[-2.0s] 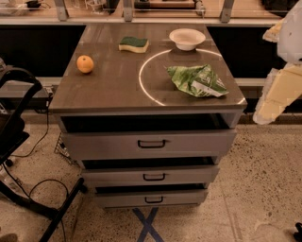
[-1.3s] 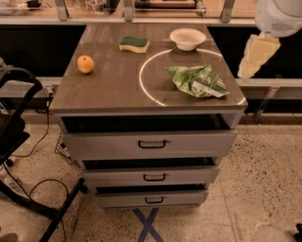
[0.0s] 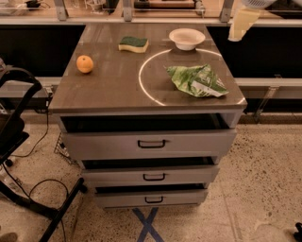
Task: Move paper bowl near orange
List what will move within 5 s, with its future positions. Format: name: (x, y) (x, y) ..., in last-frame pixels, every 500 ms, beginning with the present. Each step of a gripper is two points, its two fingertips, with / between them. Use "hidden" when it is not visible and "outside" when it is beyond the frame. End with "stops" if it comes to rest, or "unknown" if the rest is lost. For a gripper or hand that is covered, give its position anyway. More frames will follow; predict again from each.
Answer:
white paper bowl: (187, 39) (187, 39) (187, 39) (187, 39) (187, 39) (187, 39) (187, 38) (185, 29) (183, 20) (183, 22) (184, 20)
robot gripper: (234, 39)/(245, 0) (208, 37)/(216, 0) (197, 41)/(204, 0) (193, 46)/(199, 0) (191, 49)/(197, 1) (189, 50)/(194, 4) (190, 46)/(190, 8) (190, 41)/(190, 16) (190, 35)/(190, 25) (190, 36)/(190, 26) (191, 33)/(191, 24)

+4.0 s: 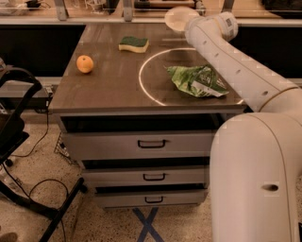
white paper bowl: (183, 20) (183, 22) (184, 20) (188, 11) (194, 2) (188, 2) (165, 5) (134, 15) (115, 39) (109, 62) (112, 71)
robot gripper: (190, 35)/(190, 25) (190, 36)/(190, 26) (191, 33)/(191, 24) (196, 26)/(195, 16) (203, 17)/(201, 8) (199, 16)/(197, 7) (180, 20)/(178, 11) (152, 31)/(150, 22) (134, 51)/(131, 43) (126, 70)/(123, 63) (128, 78)/(125, 71)

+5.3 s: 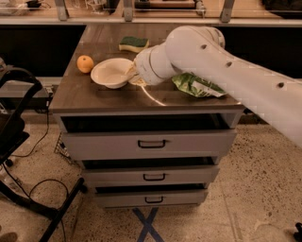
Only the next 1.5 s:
robot gripper: (128, 80)/(126, 74) (128, 81)/(125, 74) (132, 87)/(118, 61) (136, 92)/(110, 48)

